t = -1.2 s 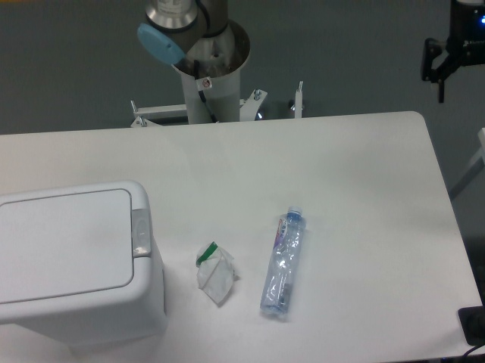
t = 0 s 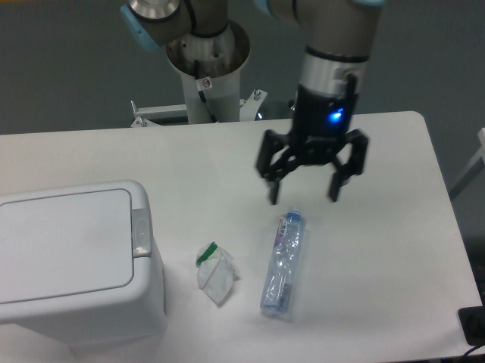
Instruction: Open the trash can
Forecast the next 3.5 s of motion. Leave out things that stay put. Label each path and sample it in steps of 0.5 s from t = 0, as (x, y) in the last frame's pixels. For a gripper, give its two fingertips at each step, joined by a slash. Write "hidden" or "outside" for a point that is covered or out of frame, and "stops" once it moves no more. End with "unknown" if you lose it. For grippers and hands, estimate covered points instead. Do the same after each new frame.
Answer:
white trash can lid: (64, 245) (64, 245) (64, 245) (64, 245) (64, 245) (47, 247) (24, 249) (6, 251)
gripper: (328, 199)/(273, 201) (242, 220)/(184, 218) (212, 244)/(152, 242) (208, 250)/(149, 247) (207, 253)/(149, 250) (204, 255)/(147, 253) (203, 256)/(146, 253) (285, 248)/(220, 250)

